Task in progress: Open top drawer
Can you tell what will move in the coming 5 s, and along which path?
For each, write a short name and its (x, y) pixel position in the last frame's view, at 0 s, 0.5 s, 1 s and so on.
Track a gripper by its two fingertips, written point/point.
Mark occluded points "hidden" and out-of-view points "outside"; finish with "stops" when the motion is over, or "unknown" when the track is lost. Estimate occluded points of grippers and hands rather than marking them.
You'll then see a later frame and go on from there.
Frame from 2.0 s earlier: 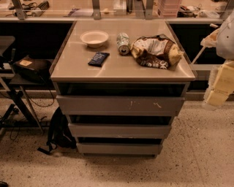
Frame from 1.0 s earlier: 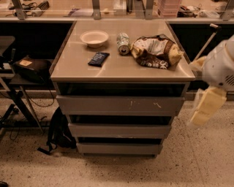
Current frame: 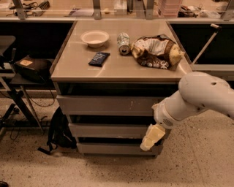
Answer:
robot gripper with yellow padded fingers: (152, 107)/(144, 149) (152, 105)/(143, 146) (150, 96)/(141, 136) (149, 90)/(139, 128) (146, 90)/(136, 126) (144, 91)/(132, 124) (142, 93)/(129, 121) (141, 95)/(131, 115) (138, 97)/(133, 109) (138, 98)/(133, 110) (138, 99)/(133, 112)

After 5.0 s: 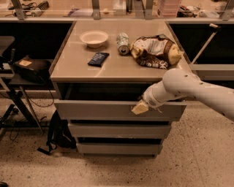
grey top drawer: (120, 98) (120, 100) (120, 100) (120, 100) (120, 102) (120, 105) (120, 107) (120, 108) (120, 110) (120, 112) (120, 113)
robot gripper with yellow padded fingers: (138, 99)/(133, 112) (137, 103)/(133, 115) (137, 103)/(133, 115) (136, 103)/(133, 114) (136, 106)/(132, 117) (136, 109)/(132, 120) (137, 112)/(133, 123) (137, 114)/(133, 126) (138, 117)/(134, 129) (138, 120)/(134, 132) (139, 123)/(135, 134)

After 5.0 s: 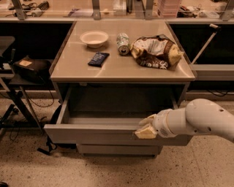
grey top drawer: (120, 113) (119, 115) (120, 116) (119, 118) (119, 121) (119, 123) (118, 124) stops
robot gripper with yellow padded fingers: (139, 123)/(135, 134) (140, 127)/(136, 137) (140, 128)/(136, 138) (141, 131)/(137, 141) (141, 135)/(138, 145) (142, 139)/(138, 149) (141, 140)/(138, 150) (142, 142)/(139, 152) (143, 143)/(140, 153) (145, 142)/(139, 154) (149, 138)/(139, 157)

